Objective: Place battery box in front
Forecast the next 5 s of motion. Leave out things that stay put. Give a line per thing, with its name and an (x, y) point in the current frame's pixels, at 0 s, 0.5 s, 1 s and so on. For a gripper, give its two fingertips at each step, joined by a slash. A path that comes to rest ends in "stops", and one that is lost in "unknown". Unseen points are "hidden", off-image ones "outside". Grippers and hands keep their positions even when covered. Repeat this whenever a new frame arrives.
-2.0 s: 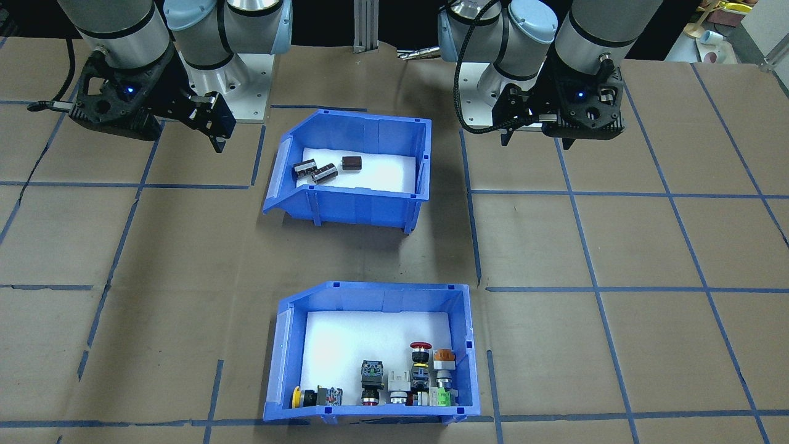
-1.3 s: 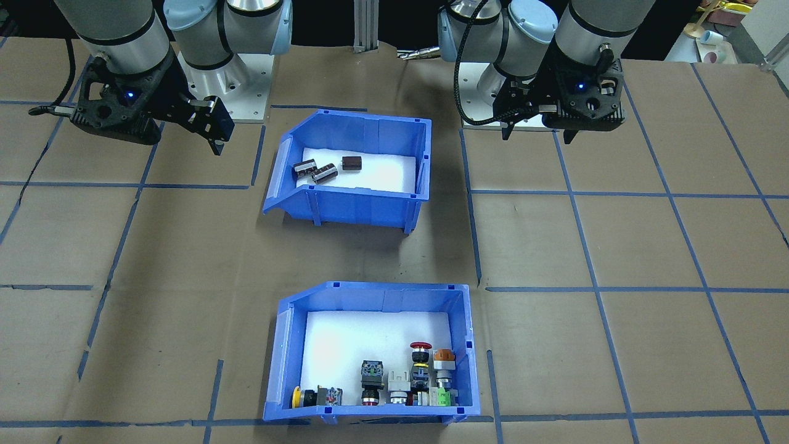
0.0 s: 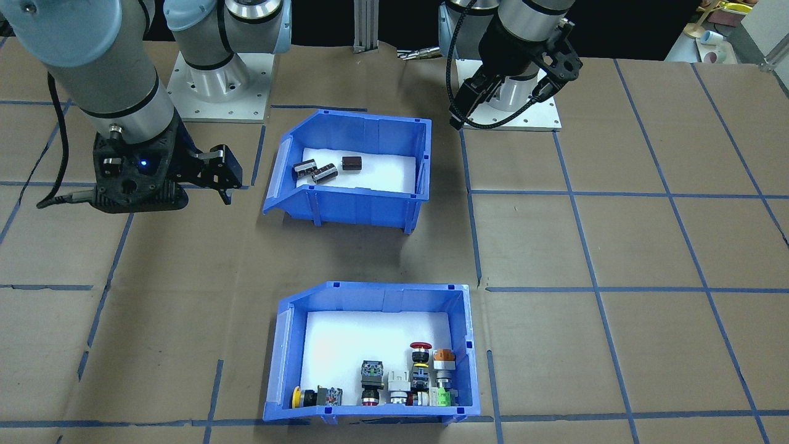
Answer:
blue bin with black batteries: (349, 170) (349, 170) (349, 170) (349, 170) (349, 170) (349, 170) (348, 172) (346, 175) (347, 175) (356, 178) (380, 198)
blue bin with colorful push buttons: (372, 353) (372, 353) (372, 353) (372, 353) (372, 353) (372, 353) (369, 353) (361, 354) (313, 360) (208, 370) (95, 361)
robot's left gripper: (486, 101)/(456, 126) (456, 91)/(450, 123) (423, 82)/(416, 114) (400, 88)/(395, 121) (379, 103)/(375, 135) (371, 129)/(369, 144) (369, 139)/(369, 140) (362, 143)/(362, 143) (361, 141)/(361, 141) (367, 139)/(367, 139) (396, 160)/(396, 160)
robot's right gripper: (226, 199)/(162, 202) (258, 224)/(200, 255) (321, 236)/(287, 285) (381, 250)/(372, 304) (401, 259)/(402, 309) (399, 270)/(400, 309) (397, 288)/(397, 297) (393, 293)/(393, 296) (355, 305)/(355, 307) (244, 310)/(244, 312) (123, 293)/(122, 295)

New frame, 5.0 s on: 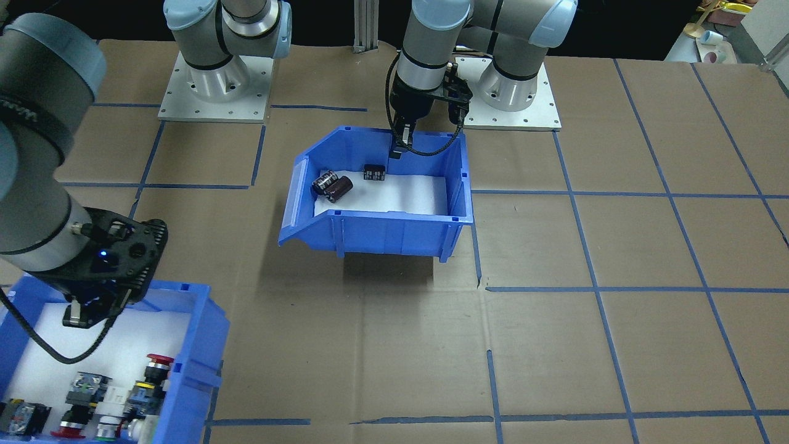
blue bin with black batteries: (378, 192) (385, 252) (363, 322) (353, 353) (350, 363) stops
blue bin with colorful push buttons: (99, 366) (69, 318) (88, 274) (96, 250) (99, 235) (114, 217) (133, 199) (175, 188) (218, 184) (261, 182) (304, 180)
robot's left gripper: (394, 156)/(394, 156) (400, 206)/(400, 206) (377, 274)/(377, 274) (364, 305)/(364, 308) (364, 293)/(364, 326) (365, 286)/(362, 332) (380, 256)/(368, 305) (456, 199)/(413, 235) (530, 168)/(468, 177) (531, 133)/(471, 129) (540, 116)/(481, 112)
robot's right gripper: (132, 297)/(131, 299) (82, 257)/(81, 259) (111, 220)/(110, 222) (121, 192)/(120, 194) (122, 186)/(122, 188) (134, 173)/(134, 175) (160, 153)/(159, 155) (201, 144)/(201, 145) (254, 131)/(253, 133) (289, 128)/(289, 129) (324, 137)/(323, 139)

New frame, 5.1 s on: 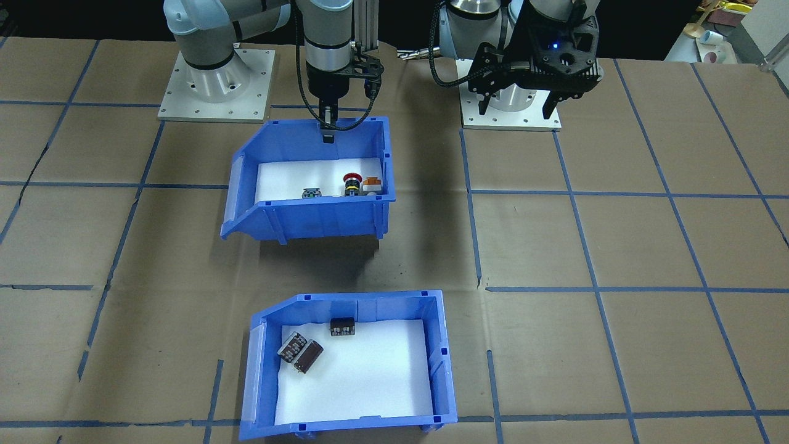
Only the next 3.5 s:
robot's right gripper: (328, 139)/(328, 140) (338, 141)/(337, 144) (341, 123)/(338, 152) (345, 121)/(341, 150) (315, 122)/(293, 150) (262, 134)/(212, 153) (231, 151)/(168, 154) (221, 176)/(157, 174)

